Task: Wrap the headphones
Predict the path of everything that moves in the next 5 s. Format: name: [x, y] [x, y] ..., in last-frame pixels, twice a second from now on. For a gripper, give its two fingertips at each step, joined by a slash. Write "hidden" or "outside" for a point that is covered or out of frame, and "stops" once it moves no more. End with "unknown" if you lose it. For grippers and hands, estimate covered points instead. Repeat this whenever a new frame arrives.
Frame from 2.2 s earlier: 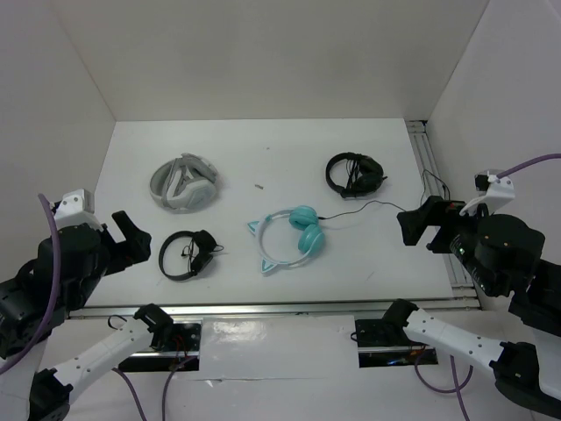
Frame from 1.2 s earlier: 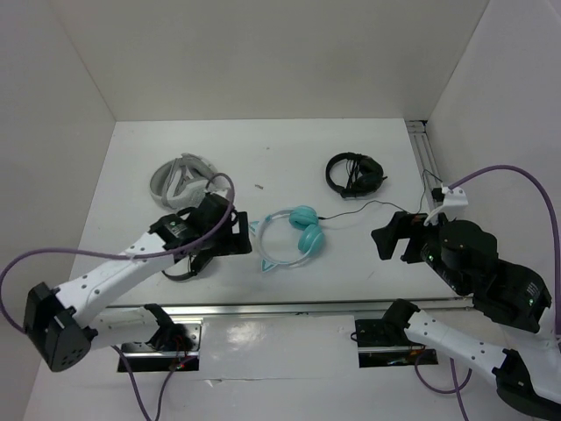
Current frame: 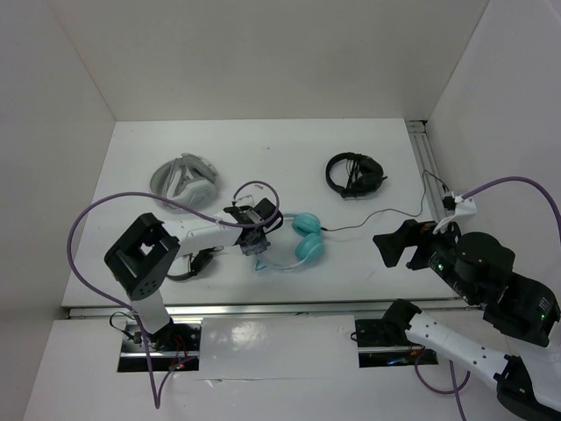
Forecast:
teal cat-ear headphones with black cable: [288, 241] [278, 238] [226, 198] [203, 205] [200, 198] [190, 194] [183, 198] [220, 220] [269, 249] [278, 263] [279, 265]
robot's left gripper: [255, 250]/[259, 249] [245, 245]/[249, 244] [180, 203]/[186, 202] [155, 205]/[161, 205] [149, 197]/[155, 197] [141, 196]/[147, 195] [129, 200]/[135, 199] [166, 211]/[172, 211] [248, 231]/[252, 234] [247, 234]/[251, 237] [250, 235]/[253, 239]
robot's right gripper: [372, 233]/[404, 229] [348, 250]/[372, 234] [318, 228]/[343, 204] [287, 229]/[303, 201] [279, 237]/[287, 221] [288, 227]/[292, 220] [301, 220]/[301, 220] [313, 192]/[313, 192] [288, 226]/[288, 226] [305, 214]/[305, 214] [301, 217]/[301, 217]

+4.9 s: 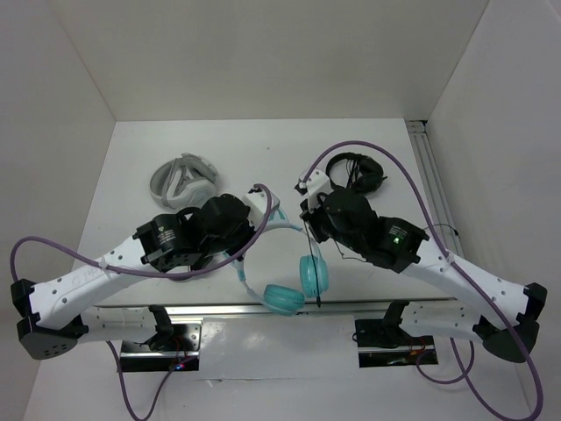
teal cat-ear headphones with black cable: [282, 266] [271, 261] [275, 272] [265, 228] [234, 182] [216, 171] [229, 192] [256, 236] [263, 257] [259, 261] [258, 260]
robot's left gripper: [251, 237]/[255, 240] [239, 230]/[242, 233] [246, 235]/[249, 238] [229, 212]/[233, 214] [194, 193]/[198, 191] [171, 187]/[175, 184] [183, 199]/[188, 197] [218, 232]/[223, 232] [219, 242]/[224, 243] [219, 244]/[223, 246] [219, 231]/[223, 233]
robot's right gripper: [304, 215]/[304, 215] [296, 222]/[296, 222] [278, 228]/[288, 217] [273, 238]/[282, 229] [277, 256]/[277, 256] [273, 296]/[273, 296] [271, 291]/[271, 291] [291, 230]/[291, 230] [319, 189]/[319, 189] [297, 197]/[297, 197] [280, 219]/[286, 213]

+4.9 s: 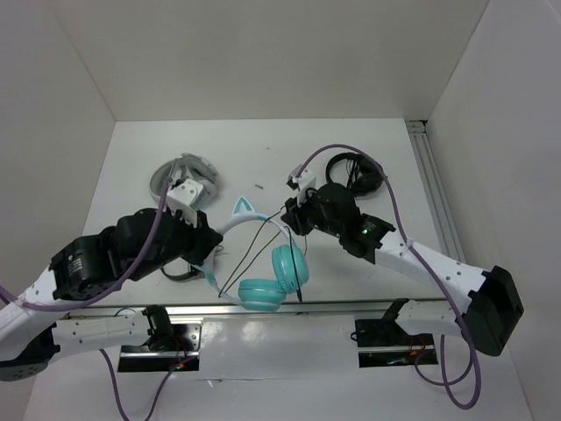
teal cat-ear headphones with black cable: [258, 261] [262, 253] [264, 250] [259, 243] [249, 233] [229, 205] [223, 199] [251, 237] [252, 264] [259, 284] [255, 286]
robot's left gripper: [218, 232]/[222, 234] [223, 228]/[227, 230] [222, 227]/[227, 228] [217, 223]/[221, 224] [203, 218]/[208, 219] [174, 212]/[179, 209] [174, 213]/[178, 211] [201, 230]/[206, 230] [216, 247]/[220, 248] [230, 256]/[234, 259] [225, 254]/[229, 257]
robot's right gripper: [281, 217]/[287, 212] [267, 237]/[273, 230] [268, 252]/[273, 247] [268, 258]/[273, 254] [270, 258]/[272, 257] [261, 285]/[262, 284] [246, 309]/[247, 307] [250, 292]/[251, 290] [283, 251]/[284, 249] [285, 250]/[286, 249] [285, 250]/[291, 242]

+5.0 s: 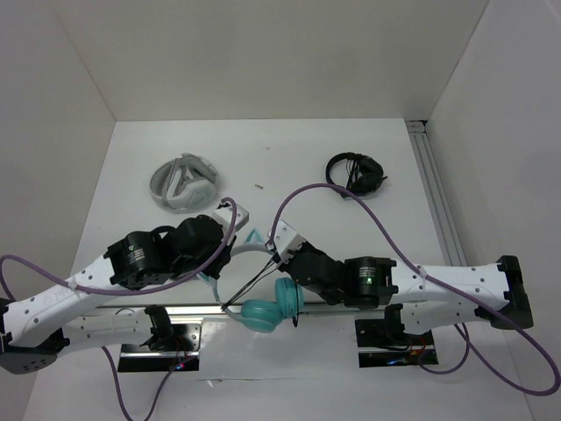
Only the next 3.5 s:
teal cat-ear headphones with black cable: [256, 286] [247, 289] [252, 275] [273, 257] [282, 242] stops
robot's left gripper: [226, 255]/[230, 258] [217, 256]/[221, 259] [217, 248]/[221, 250] [228, 246]/[232, 247] [244, 238]/[248, 237] [248, 242]/[252, 241] [234, 244]/[260, 239] [172, 204]/[206, 195]
robot's right gripper: [285, 250]/[291, 242] [284, 248]/[306, 226] [296, 233]/[328, 214] [319, 205]/[358, 201] [321, 210]/[359, 206] [322, 214]/[359, 208] [315, 217]/[353, 210] [352, 202]/[387, 195]

